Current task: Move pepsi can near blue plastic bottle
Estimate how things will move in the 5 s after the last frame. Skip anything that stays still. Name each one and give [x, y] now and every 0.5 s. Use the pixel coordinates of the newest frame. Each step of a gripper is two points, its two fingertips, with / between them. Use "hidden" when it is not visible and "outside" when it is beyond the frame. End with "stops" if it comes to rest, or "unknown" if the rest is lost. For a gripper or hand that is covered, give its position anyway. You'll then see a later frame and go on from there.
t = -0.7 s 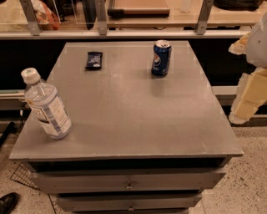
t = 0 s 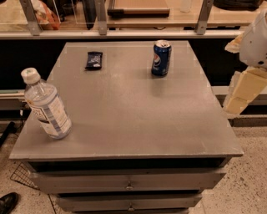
blue pepsi can: [161, 59] [161, 59] [161, 59] [161, 59] [161, 59] [162, 58] [161, 58] [162, 57] [160, 61] [157, 65] [145, 68]
robot gripper: [227, 115]/[226, 48] [208, 98]/[220, 40] [190, 80]/[214, 33] [172, 71]/[200, 36] [158, 68]/[185, 41] [147, 67]/[171, 45] [142, 64]/[161, 45] [147, 57]/[155, 47] [144, 60]/[153, 48] [141, 64]/[150, 52] [129, 66]/[137, 54]

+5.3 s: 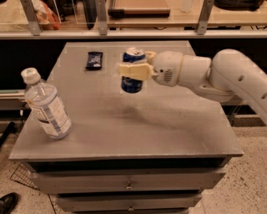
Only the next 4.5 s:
blue pepsi can: [133, 70] [109, 78] [91, 86] [86, 95] [81, 103] [77, 109] [74, 111] [75, 111] [78, 110] [78, 111]
clear plastic water bottle: [47, 106] [47, 106] [47, 106] [47, 106] [47, 106] [45, 106] [41, 106] stops
robot gripper: [117, 69]/[126, 56] [91, 78]/[101, 64] [73, 89]/[83, 71] [69, 100]/[76, 80] [64, 110]/[71, 88] [61, 116]/[67, 93] [57, 118]/[64, 95] [58, 120]/[64, 93] [64, 126]/[67, 85] [80, 132]/[82, 76]

